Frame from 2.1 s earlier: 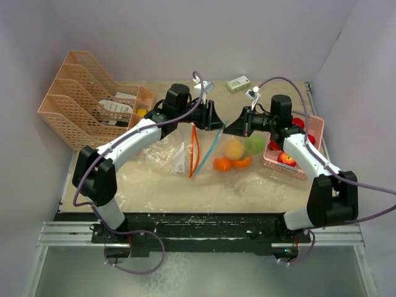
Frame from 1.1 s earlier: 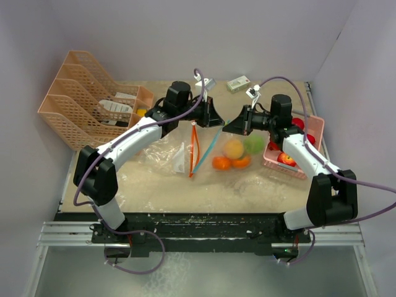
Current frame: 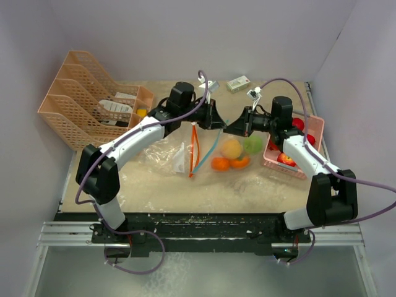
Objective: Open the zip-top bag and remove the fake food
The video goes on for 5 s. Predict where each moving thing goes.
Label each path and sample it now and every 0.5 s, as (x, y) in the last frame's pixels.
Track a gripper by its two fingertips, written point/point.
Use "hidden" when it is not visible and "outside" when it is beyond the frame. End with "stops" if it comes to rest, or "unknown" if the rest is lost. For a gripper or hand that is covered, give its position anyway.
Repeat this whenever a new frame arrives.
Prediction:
robot's left gripper: (226, 125)/(226, 125) (226, 125)/(226, 125) (226, 125)/(226, 125) (231, 124)/(231, 124) (231, 120)/(231, 120) (230, 121)/(230, 121) (228, 122)/(228, 122) (225, 128)/(225, 128) (221, 135)/(221, 135) (224, 128)/(224, 128) (225, 128)/(225, 128)
robot's right gripper: (223, 130)/(223, 130) (224, 128)/(224, 128) (231, 113)/(235, 114) (231, 98)/(239, 104) (225, 110)/(228, 112) (226, 111)/(226, 111) (225, 109)/(225, 109) (236, 99)/(236, 99) (234, 90)/(241, 96) (217, 116)/(224, 120) (222, 118)/(222, 118)

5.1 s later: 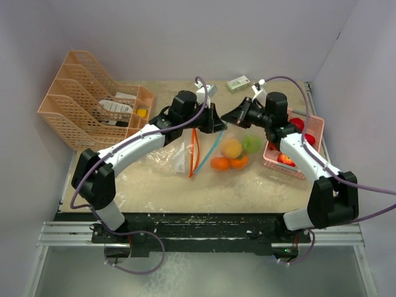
clear bag with blue zipper: (228, 151) (236, 137) (241, 127) (234, 130) (222, 128) (212, 130) (211, 131) (211, 136) (216, 145) (219, 147) (219, 147)
toy orange: (220, 163) (224, 149) (226, 140) (221, 146) (210, 143) (201, 143) (201, 143) (200, 147) (205, 155) (209, 156) (210, 155)
orange toy persimmon: (238, 160) (239, 151) (238, 145) (231, 155) (212, 152) (193, 147) (192, 146) (191, 147) (193, 151) stops
yellow toy peach: (231, 148) (238, 138) (242, 130) (236, 138) (219, 135) (204, 128) (204, 128) (203, 134) (209, 141) (213, 144) (215, 143)
green toy fruit: (251, 144) (254, 137) (256, 133) (250, 142) (230, 138) (210, 131) (209, 132) (210, 133) (209, 134) (208, 131) (207, 130)
robot's left gripper: (226, 128)/(226, 128) (223, 129)/(223, 129) (209, 139)/(209, 139) (201, 145)/(201, 145) (199, 113)/(199, 113) (204, 140)/(204, 140) (207, 138)/(207, 138) (193, 127)/(209, 128) (188, 126)/(204, 124) (190, 135)/(202, 132) (195, 144)/(201, 143)
robot's right gripper: (223, 117)/(223, 117) (238, 102)/(238, 102) (257, 92)/(257, 92) (262, 87)/(263, 88) (243, 71)/(243, 71) (233, 107)/(234, 107) (224, 120)/(226, 121) (220, 131)/(221, 131) (221, 125)/(229, 126) (223, 138)/(224, 139) (222, 142)/(222, 142)

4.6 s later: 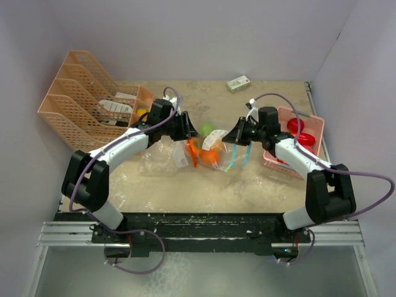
clear bag with blue zipper: (219, 147) (220, 147) (225, 147) (226, 147) (232, 146) (233, 146) (234, 146) (234, 146) (234, 146) (229, 144) (225, 143)
toy orange: (210, 156) (210, 155) (216, 155) (219, 155) (230, 155) (231, 156) (231, 157) (231, 157) (230, 157) (226, 155) (222, 153)
orange toy persimmon: (195, 148) (196, 150) (202, 149) (204, 147) (214, 147) (214, 146) (214, 146) (214, 146) (214, 146) (211, 144) (209, 142)
yellow toy peach: (214, 144) (215, 143) (222, 143) (223, 142) (231, 139) (232, 139) (233, 139) (233, 140) (233, 140) (227, 138) (223, 137)
green toy fruit: (207, 130) (207, 130) (214, 130) (215, 129) (220, 128) (219, 128) (219, 129) (219, 129) (219, 129) (216, 128) (213, 128)
robot's left gripper: (192, 137)/(199, 135) (192, 145)/(206, 141) (189, 144)/(205, 140) (194, 145)/(208, 140) (209, 146)/(210, 146) (206, 149)/(206, 149) (205, 149)/(205, 149) (205, 149)/(205, 149) (205, 149)/(205, 149) (204, 146)/(204, 146) (207, 133)/(207, 133)
robot's right gripper: (223, 139)/(223, 139) (223, 138)/(223, 138) (232, 135)/(232, 135) (235, 137)/(235, 137) (234, 138)/(235, 138) (244, 135)/(250, 137) (257, 137)/(259, 138) (268, 146)/(268, 146) (256, 151)/(256, 151) (235, 151)/(236, 152) (233, 151)/(236, 153)

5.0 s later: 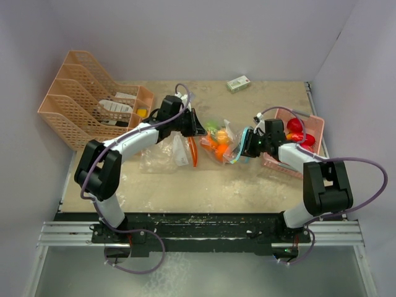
clear bag with blue zipper: (225, 143) (223, 143) (220, 144) (220, 145) (220, 145) (222, 144) (222, 145) (221, 145) (218, 144) stops
robot's left gripper: (207, 133)/(207, 133) (208, 131)/(208, 131) (212, 134)/(212, 134) (212, 134)/(212, 134) (210, 135)/(210, 135) (201, 141)/(201, 141) stops
robot's right gripper: (233, 151)/(236, 153) (227, 150)/(235, 153) (216, 154)/(226, 156) (213, 154)/(226, 154) (219, 153)/(231, 154) (242, 132)/(252, 135) (241, 146)/(247, 148) (243, 154)/(246, 154) (226, 156)/(233, 157) (213, 150)/(228, 149) (224, 158)/(234, 158)

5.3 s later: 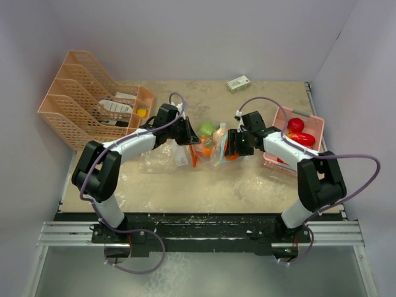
clear bag with blue zipper: (216, 144) (220, 146) (223, 147) (223, 147) (223, 147) (223, 146) (220, 143) (214, 140) (211, 139) (212, 139) (221, 137)
toy orange: (231, 153) (257, 141) (276, 135) (275, 147) (274, 152) stops
yellow toy peach: (221, 136) (223, 136) (225, 137) (225, 137) (224, 137) (224, 137) (222, 135) (217, 134) (213, 132) (212, 129) (223, 130)
green toy fruit: (207, 131) (207, 130) (207, 130) (206, 130) (206, 130) (207, 130) (204, 129) (199, 129) (196, 129) (197, 128) (206, 126)
robot's right gripper: (227, 154)/(238, 154) (270, 123)/(280, 129) (268, 138)/(280, 147) (269, 136)/(284, 146) (254, 144)/(254, 144) (247, 155)/(247, 155) (237, 135)/(237, 135) (213, 134)/(221, 134) (208, 135)/(221, 134) (210, 136)/(219, 136) (233, 131)/(239, 132)

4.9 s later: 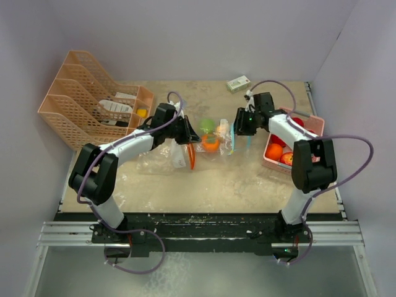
clear bag with blue zipper: (222, 137) (215, 136) (212, 136) (211, 136) (214, 136) (220, 136) (227, 134) (228, 135) (226, 138) stops
orange toy persimmon: (210, 143) (207, 143) (205, 144) (204, 145) (206, 144) (211, 142) (218, 139) (219, 140) (217, 143) stops
yellow toy peach: (224, 131) (217, 129) (214, 129) (214, 130) (218, 129) (225, 128) (234, 124) (238, 130) (239, 138) stops
green toy fruit: (207, 126) (200, 127) (197, 127) (197, 127) (201, 126) (209, 124) (218, 120) (216, 123) (211, 128) stops
robot's left gripper: (201, 140)/(201, 140) (201, 141)/(201, 141) (201, 141)/(201, 141) (200, 142)/(200, 142) (200, 141)/(200, 141) (201, 131)/(201, 131) stops
robot's right gripper: (231, 132)/(237, 134) (222, 130)/(235, 132) (209, 128)/(224, 128) (206, 130)/(215, 129) (220, 136)/(231, 136) (221, 131)/(233, 130) (231, 126)/(244, 126) (255, 116)/(255, 116) (247, 135)/(251, 136) (250, 146)/(250, 146) (251, 151)/(251, 151)

